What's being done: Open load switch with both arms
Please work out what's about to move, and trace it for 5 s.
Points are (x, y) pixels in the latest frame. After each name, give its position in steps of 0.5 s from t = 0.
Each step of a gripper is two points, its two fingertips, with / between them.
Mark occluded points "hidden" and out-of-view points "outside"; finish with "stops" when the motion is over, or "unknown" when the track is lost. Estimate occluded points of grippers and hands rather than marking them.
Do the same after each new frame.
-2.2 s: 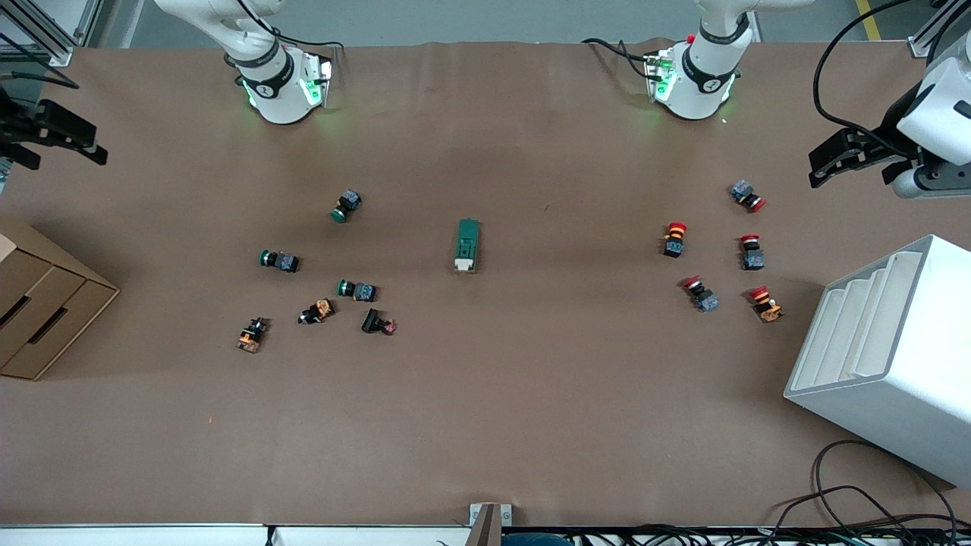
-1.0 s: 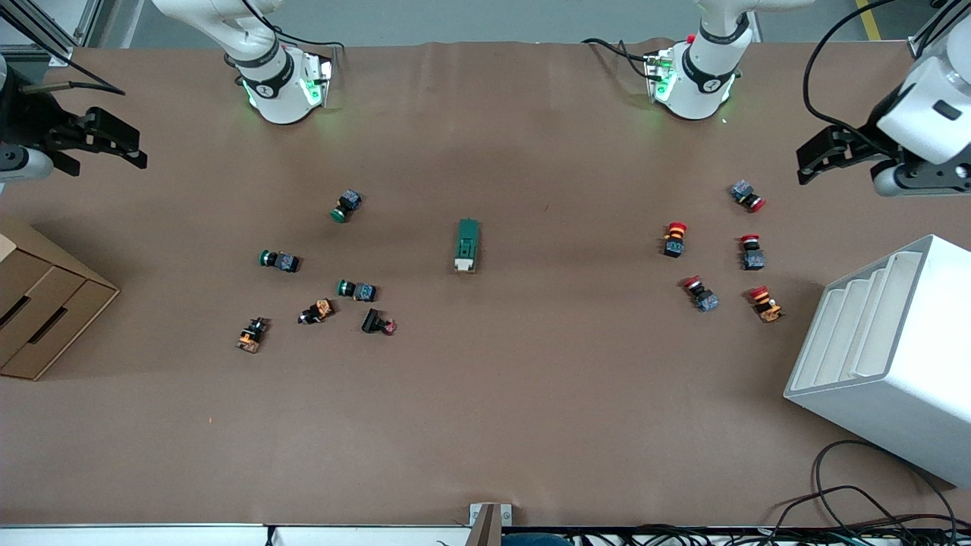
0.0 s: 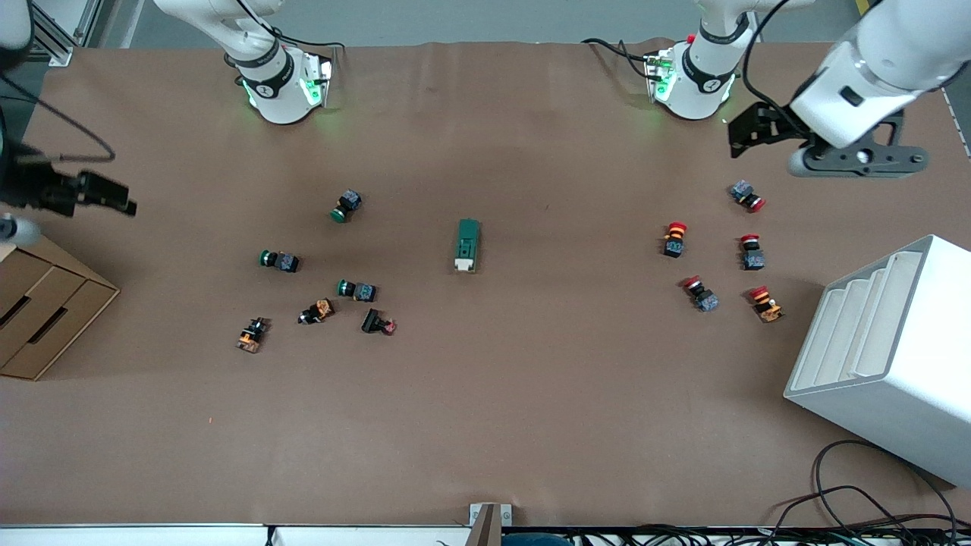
robot's left gripper: (738, 150)/(802, 151) (659, 130)/(722, 130) (580, 123)/(639, 115) (519, 124)/(569, 107) (481, 141)/(525, 122) (466, 166)/(506, 147) (449, 185)/(486, 169) (443, 203)/(481, 194) (443, 212)/(480, 205) (448, 214)/(484, 209) (453, 222)/(489, 218)
robot's right gripper: (74, 212)/(132, 211) (70, 268)/(123, 272) (83, 272)/(132, 282) (164, 262)/(202, 292) (252, 267)/(273, 310) (318, 265)/(333, 309) (386, 243)/(397, 286) (419, 241)/(427, 283) (435, 254)/(440, 294) (450, 240)/(458, 278) (455, 237)/(463, 274)

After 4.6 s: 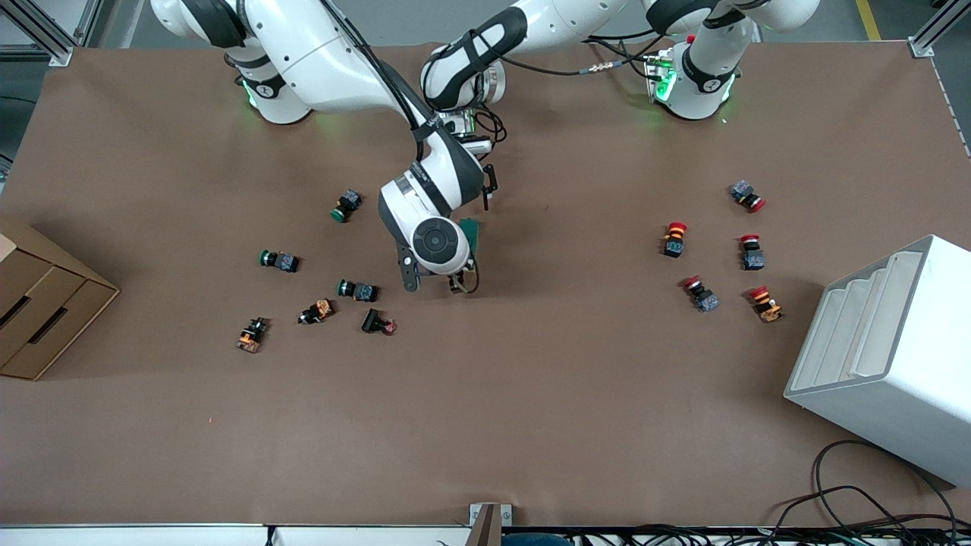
robot's right gripper: (451, 239)/(458, 277) (456, 234)/(465, 271) (456, 222)/(465, 260) (456, 201)/(467, 239) (458, 190)/(470, 228) (455, 189)/(467, 226) (456, 189)/(467, 226) (454, 194)/(466, 231) (412, 224)/(434, 261) (319, 262)/(357, 288) (158, 285)/(210, 291)

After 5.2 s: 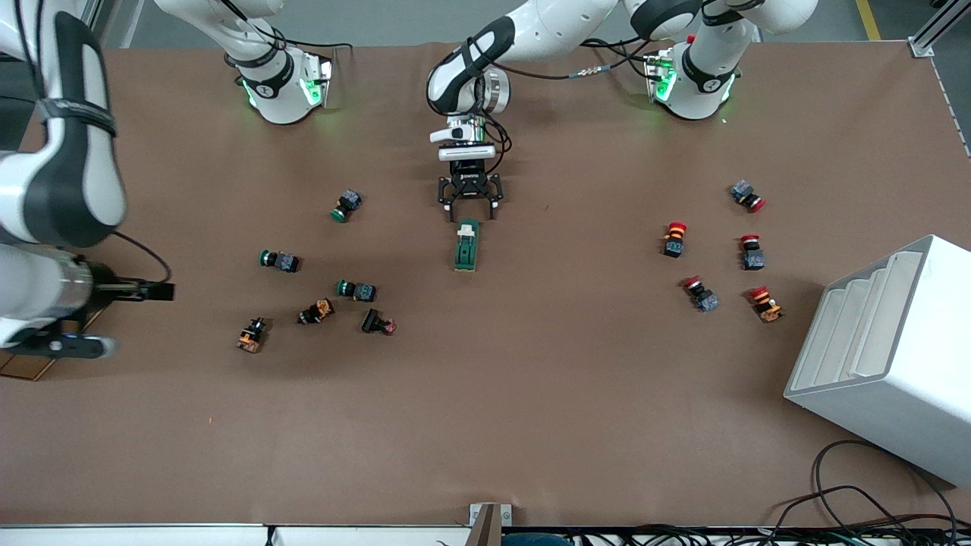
robot's left gripper: (454, 222)/(490, 220) (454, 222)/(490, 220) (454, 222)/(490, 220) (454, 223)/(490, 220) (453, 224)/(490, 221) (453, 224)/(490, 221) (453, 224)/(490, 221) (445, 225)/(482, 223) (441, 225)/(478, 220) (441, 222)/(478, 214) (436, 209)/(473, 198)
robot's right gripper: (115, 289)/(170, 292) (48, 270)/(109, 275) (60, 244)/(120, 245) (55, 227)/(116, 229) (45, 208)/(107, 211) (17, 173)/(84, 174) (32, 169)/(98, 168) (35, 170)/(99, 170) (35, 164)/(99, 163) (29, 162)/(93, 161) (7, 158)/(73, 158)

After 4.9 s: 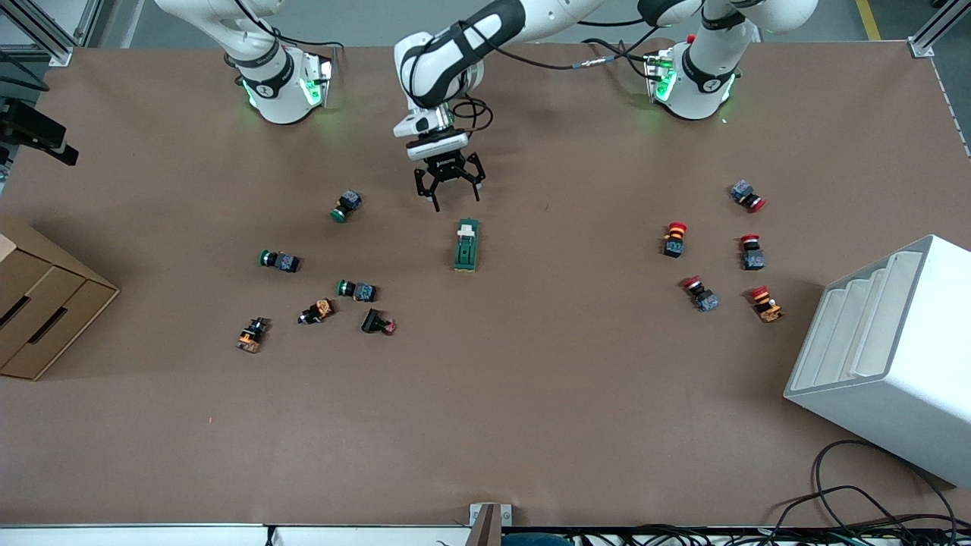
robot's left gripper: (440, 212)/(477, 202) (433, 207)/(472, 195) (448, 198)/(495, 184) (497, 203)/(551, 191) (575, 207)/(635, 199) (644, 199)/(708, 195) (711, 211)/(776, 209) (724, 208)/(789, 206) (773, 215)/(837, 211) (810, 182)/(877, 183) (790, 148)/(856, 148)
robot's right gripper: (9, 159)/(74, 159) (13, 153)/(78, 154) (20, 152)/(85, 152) (23, 153)/(88, 152) (24, 153)/(89, 152) (24, 152)/(89, 152) (25, 152)/(89, 151) (26, 153)/(90, 152) (25, 153)/(90, 153) (28, 155)/(93, 153) (40, 156)/(105, 152)

